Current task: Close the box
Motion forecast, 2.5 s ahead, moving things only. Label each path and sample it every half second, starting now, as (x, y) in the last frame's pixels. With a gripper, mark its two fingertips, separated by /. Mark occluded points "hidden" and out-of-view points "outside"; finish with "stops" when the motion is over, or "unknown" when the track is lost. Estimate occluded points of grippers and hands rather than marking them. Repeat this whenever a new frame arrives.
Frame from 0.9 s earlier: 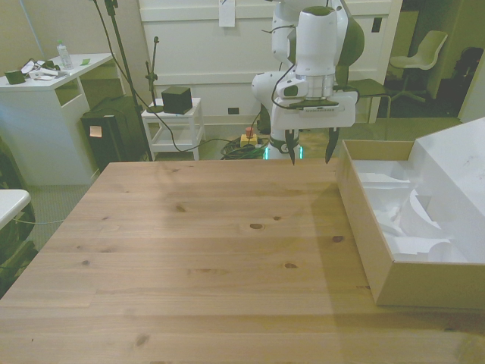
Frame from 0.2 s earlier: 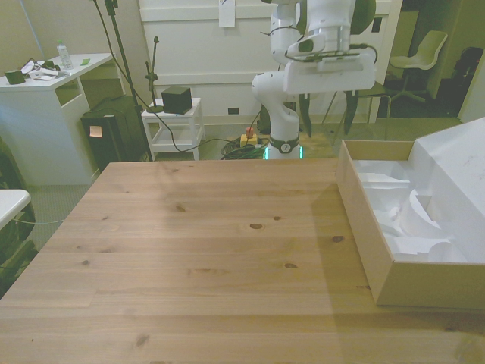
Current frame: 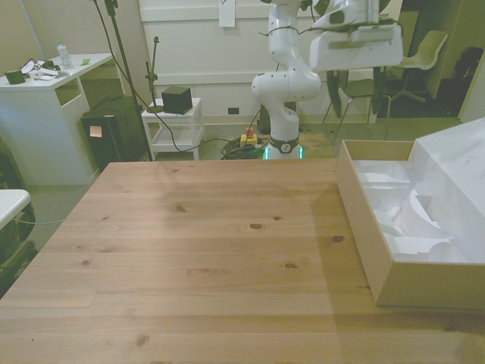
gripper: (341, 114)/(374, 110) (427, 69)/(451, 68) outside outside outside (324, 96)/(359, 102)

